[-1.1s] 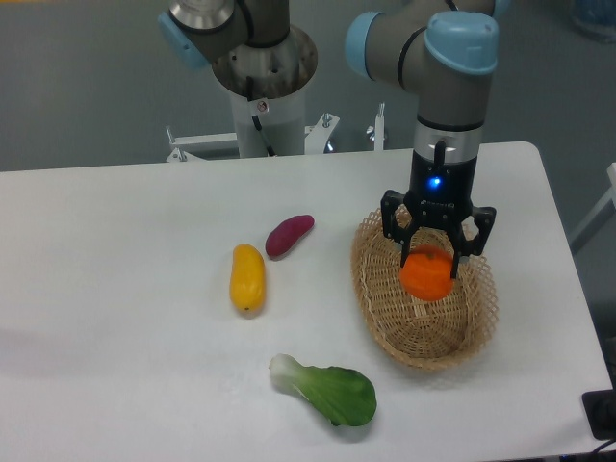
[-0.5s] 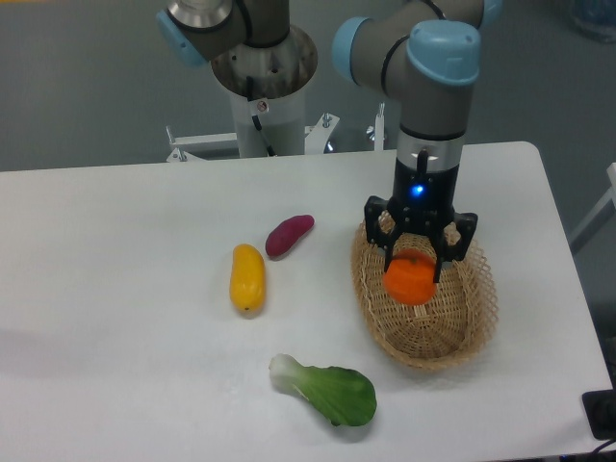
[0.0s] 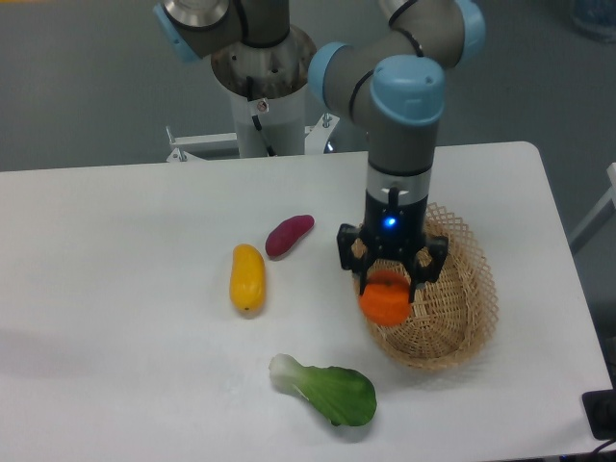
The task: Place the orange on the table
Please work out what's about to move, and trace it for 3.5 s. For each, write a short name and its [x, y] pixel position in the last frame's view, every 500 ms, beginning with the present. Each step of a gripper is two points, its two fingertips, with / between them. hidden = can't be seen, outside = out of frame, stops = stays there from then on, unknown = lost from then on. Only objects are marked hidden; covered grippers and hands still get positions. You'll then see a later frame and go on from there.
orange: [385, 298] [322, 311] [242, 308] [212, 315] [206, 324] [204, 335] stops
gripper: [405, 297]/[368, 290] [346, 309]/[309, 308] [254, 303]/[220, 302] [228, 311]/[194, 308] [224, 320]/[188, 316] [233, 320]/[182, 315] [326, 295]/[269, 303] [436, 259]/[379, 273]

